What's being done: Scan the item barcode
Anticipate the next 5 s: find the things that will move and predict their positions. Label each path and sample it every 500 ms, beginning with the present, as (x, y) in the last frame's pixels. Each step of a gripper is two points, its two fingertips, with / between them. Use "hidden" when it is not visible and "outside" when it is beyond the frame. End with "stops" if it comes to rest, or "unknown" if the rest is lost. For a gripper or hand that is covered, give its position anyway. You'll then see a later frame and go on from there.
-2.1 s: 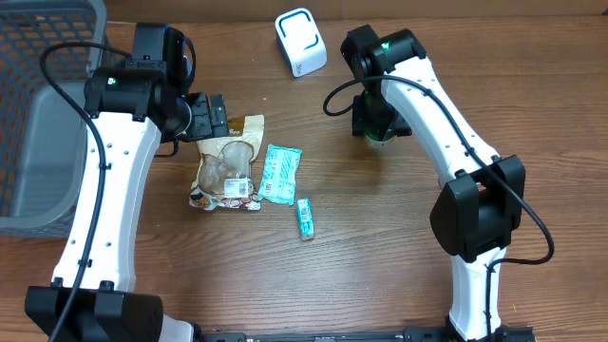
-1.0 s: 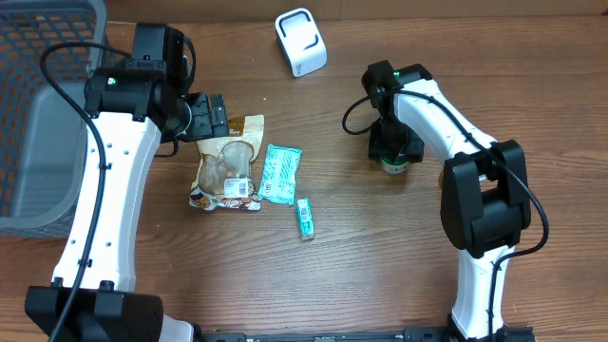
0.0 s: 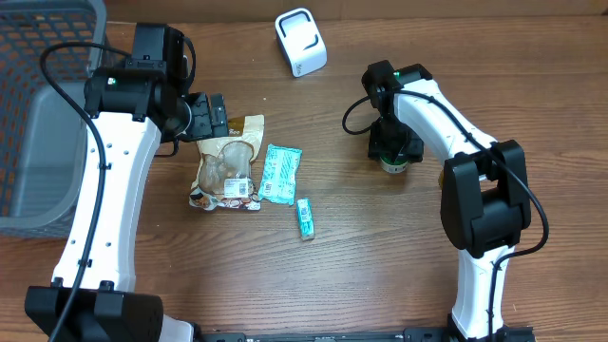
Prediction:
small teal tissue pack: (305, 219) (305, 219) (305, 219) (305, 219) (305, 219) (305, 219) (305, 219) (306, 219) (310, 217) (320, 207) (335, 195)
robot's right gripper: (382, 160)/(409, 161) (375, 162)/(416, 164) (362, 124)/(405, 127) (306, 142)/(350, 143) (309, 154)/(347, 156) (308, 175)/(343, 175) (290, 196)/(322, 191) (293, 220)/(316, 215) (307, 216)/(316, 214) (323, 202)/(330, 201) (337, 189)/(345, 189)

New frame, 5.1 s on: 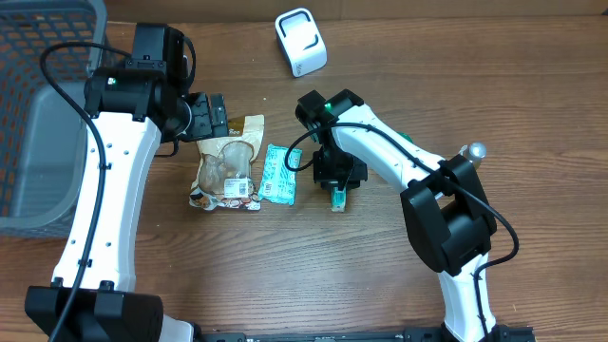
small teal tissue pack: (338, 193) (338, 193) (328, 193) (318, 193) stops
robot's right gripper: (334, 189)/(348, 188) (330, 191)/(348, 191) (314, 184)/(334, 184) (303, 181)/(347, 181) (315, 178)/(345, 178) (318, 158)/(352, 159) (316, 176)/(348, 178) (316, 175)/(347, 177) (322, 175)/(340, 177) (320, 189)/(335, 191) (321, 191)/(336, 193)

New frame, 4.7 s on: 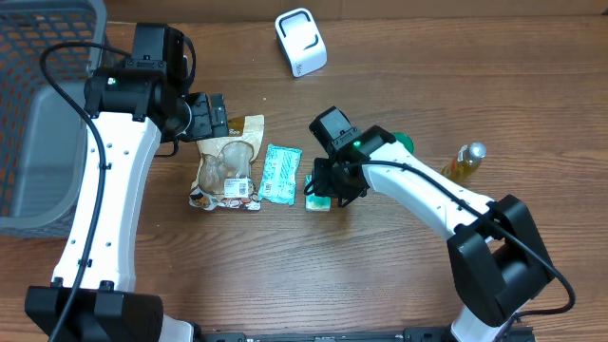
small teal tissue pack: (318, 193) (318, 193) (320, 192) (319, 191) (321, 192) (322, 197) (314, 198) (305, 199) (295, 200) (314, 185) (318, 183)
robot's right gripper: (319, 189)/(333, 190) (320, 191)/(334, 192) (327, 190)/(338, 192) (325, 191)/(332, 192) (330, 193)/(331, 193) (331, 197)/(331, 197) (321, 199)/(321, 199) (304, 194)/(304, 194) (303, 196)/(303, 196) (320, 181)/(320, 181) (328, 179)/(328, 179)

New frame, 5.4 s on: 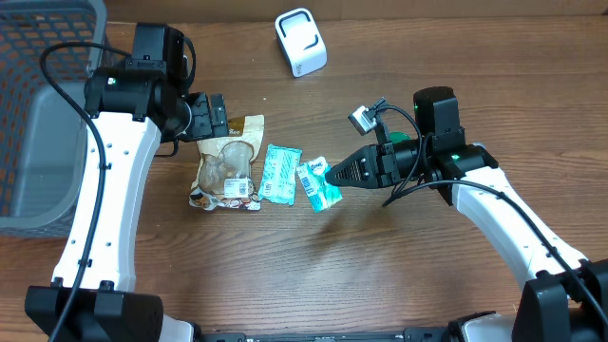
small teal tissue pack: (319, 184) (319, 184) (319, 184) (319, 184) (319, 184) (318, 188) (317, 195) (324, 197) (335, 195) stops
robot's right gripper: (328, 179)/(328, 179) (328, 179)/(328, 179) (328, 179)/(328, 179) (328, 179)/(328, 179) (328, 179)/(328, 179) (327, 179)/(327, 179) (322, 194)/(322, 194) (337, 189)/(337, 189) (345, 192)/(345, 192) (341, 199)/(354, 200) (344, 200)/(345, 200)

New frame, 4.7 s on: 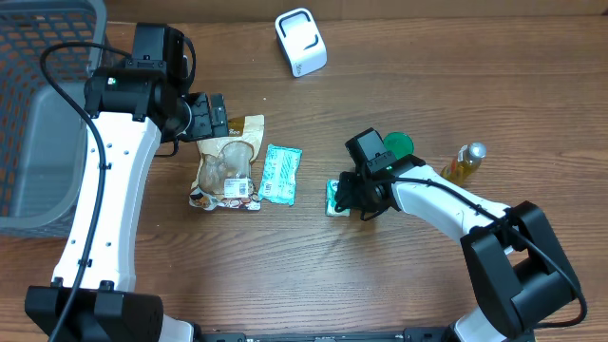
small teal tissue pack: (338, 198) (337, 191) (335, 185) (334, 181) (334, 183) (334, 183) (331, 181) (323, 189) (321, 160) (325, 102) hidden
robot's right gripper: (340, 199)/(351, 201) (342, 201)/(342, 201) (337, 178)/(337, 178) (341, 181)/(341, 181) (342, 184)/(342, 184) (342, 184)/(342, 184) (341, 181)/(341, 181) (329, 194)/(329, 194) (341, 184)/(341, 184) (336, 104)/(336, 104) (321, 58)/(321, 58)

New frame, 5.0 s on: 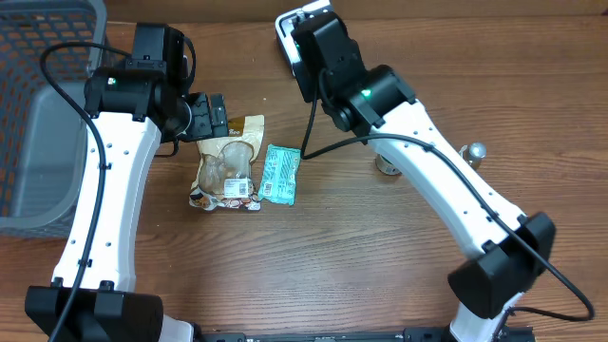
green-lidded jar: (394, 153) hidden hidden (394, 153) (394, 153) (394, 153) (394, 153) (397, 152) (411, 150) stops
small teal tissue pack: hidden hidden hidden hidden hidden hidden (347, 116) (358, 170) (389, 161) (394, 167) (393, 176)
robot's right gripper: (321, 58)/(321, 58) (299, 34)/(299, 34) (325, 29)/(325, 29) (319, 30)/(319, 30) (318, 39)/(318, 39) (325, 31)/(325, 31) (358, 93)/(358, 93) (365, 173)/(365, 173) (403, 156)/(403, 156) (393, 170)/(399, 171) (375, 167)/(399, 169)

